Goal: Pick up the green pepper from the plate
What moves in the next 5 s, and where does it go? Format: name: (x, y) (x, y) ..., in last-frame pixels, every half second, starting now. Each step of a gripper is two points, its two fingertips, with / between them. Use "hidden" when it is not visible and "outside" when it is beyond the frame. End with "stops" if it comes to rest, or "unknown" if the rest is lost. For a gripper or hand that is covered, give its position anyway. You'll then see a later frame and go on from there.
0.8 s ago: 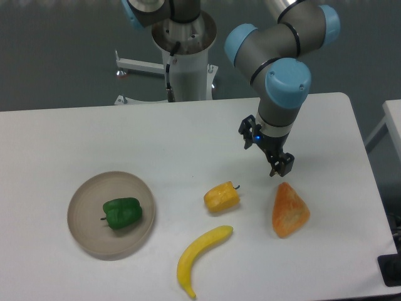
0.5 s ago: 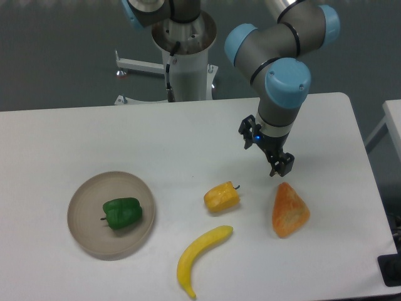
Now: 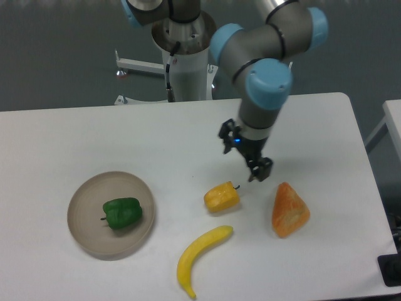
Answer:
green bell pepper: (122, 213) (122, 213) (122, 213) (122, 213) (121, 213) (170, 194) (232, 167) (274, 152) (283, 151) (286, 143) (272, 144)
gripper: (251, 180)/(228, 154) (175, 202)/(151, 178) (137, 222)/(118, 196) (130, 224)/(112, 198) (122, 220)/(117, 213) (146, 195)/(143, 192) (245, 162)/(241, 159) (282, 153)/(279, 150) (286, 155)/(282, 152) (289, 147)/(286, 143) (272, 148)/(269, 144)

